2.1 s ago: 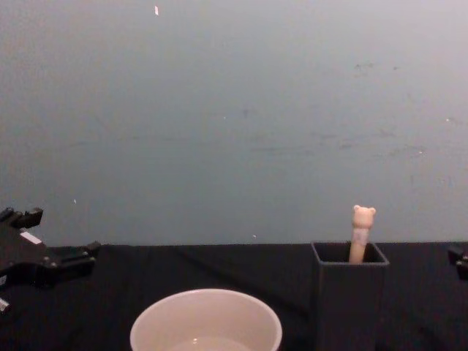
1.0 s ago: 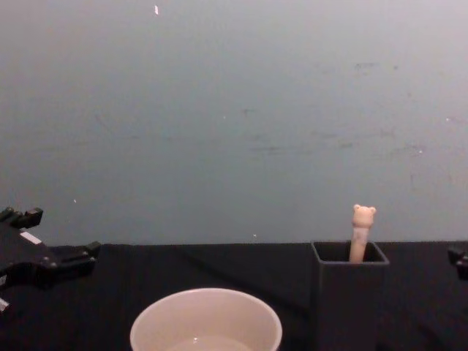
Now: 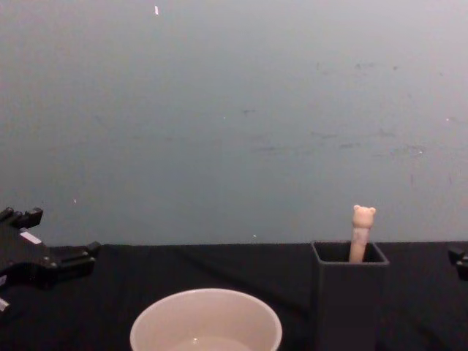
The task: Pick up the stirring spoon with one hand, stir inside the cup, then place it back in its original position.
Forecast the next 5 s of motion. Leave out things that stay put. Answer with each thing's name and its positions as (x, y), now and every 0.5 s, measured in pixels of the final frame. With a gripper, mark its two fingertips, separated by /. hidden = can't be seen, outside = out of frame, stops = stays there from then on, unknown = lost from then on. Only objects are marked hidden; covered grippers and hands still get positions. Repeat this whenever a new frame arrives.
spoon with pink bear handle: (354, 279) (354, 279) (354, 279) (354, 279) (354, 279) (354, 279) (354, 279) (353, 279) (353, 268) (355, 243) (358, 202)
robot's right gripper: (457, 254)/outside (452, 241)/outside (428, 207)/outside (385, 229)/(419, 214) (352, 226)/(387, 214) (343, 227)/(378, 214) (345, 225)/(377, 214) (354, 222)/(369, 216) (360, 221)/(368, 218) (360, 207)/(368, 204) (375, 122)/(384, 118)

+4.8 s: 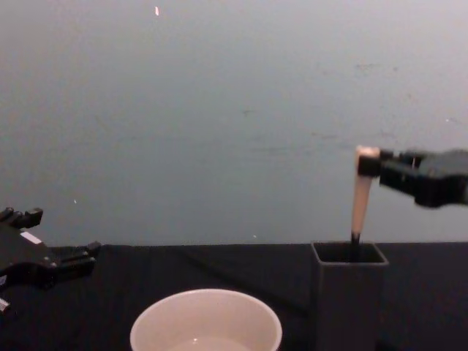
spoon with pink bear handle: (356, 227) (360, 163) (322, 148) (255, 187) (223, 251) (213, 288) (218, 291) (224, 291) (228, 295) (213, 304) (210, 283)
robot's right gripper: (367, 160)/(375, 155) (384, 79)/(393, 76) (345, 74)/(354, 72) (266, 113)/(276, 109) (229, 186)/(238, 180) (216, 233)/(225, 225) (218, 235)/(227, 227) (233, 219)/(242, 211) (249, 217)/(258, 209) (219, 235)/(229, 226) (204, 220)/(213, 212)

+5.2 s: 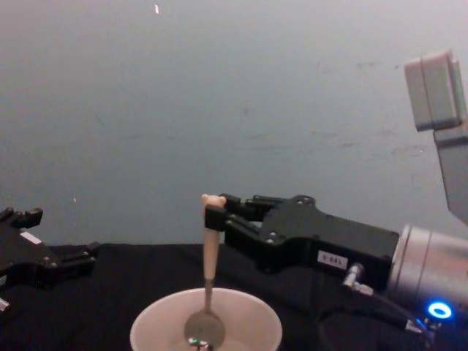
spoon with pink bear handle: (209, 275) (237, 278) (218, 301) (225, 291) (232, 280) (233, 273) (212, 277) (199, 278) (221, 269) (235, 281) (213, 305)
robot's right gripper: (212, 215)/(221, 207) (242, 218)/(251, 210) (225, 234)/(234, 225) (203, 217)/(212, 210) (225, 207)/(234, 200) (242, 218)/(251, 210) (197, 242)/(207, 233) (205, 214)/(214, 207) (224, 207)/(234, 200) (246, 217)/(256, 209) (211, 246)/(221, 237)

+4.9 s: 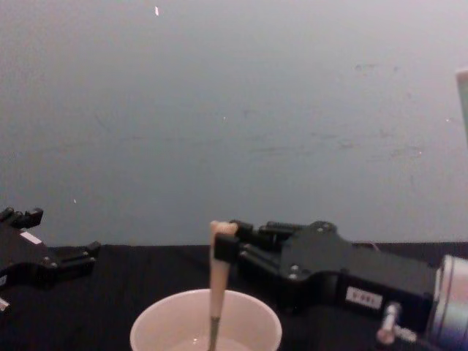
spoon with pink bear handle: (216, 312) (203, 279) (216, 263) (232, 232) (272, 168) (329, 133) (355, 154) (357, 184) (349, 247) (348, 269) (349, 282)
robot's right gripper: (222, 243)/(231, 234) (208, 216)/(218, 209) (233, 201)/(243, 195) (239, 172)/(249, 167) (284, 84)/(294, 81) (347, 65)/(357, 60) (372, 87)/(381, 83) (372, 117)/(382, 113) (358, 187)/(367, 182) (352, 221)/(362, 216) (353, 223)/(362, 219)

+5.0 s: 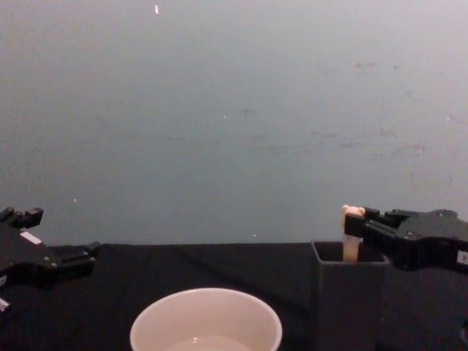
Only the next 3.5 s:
spoon with pink bear handle: (349, 282) (353, 280) (357, 279) stops
robot's right gripper: (353, 223)/(362, 219) (341, 226)/(367, 214) (333, 230)/(376, 209) (366, 101)/(415, 88) (416, 185)/outside (402, 250)/(455, 232) stops

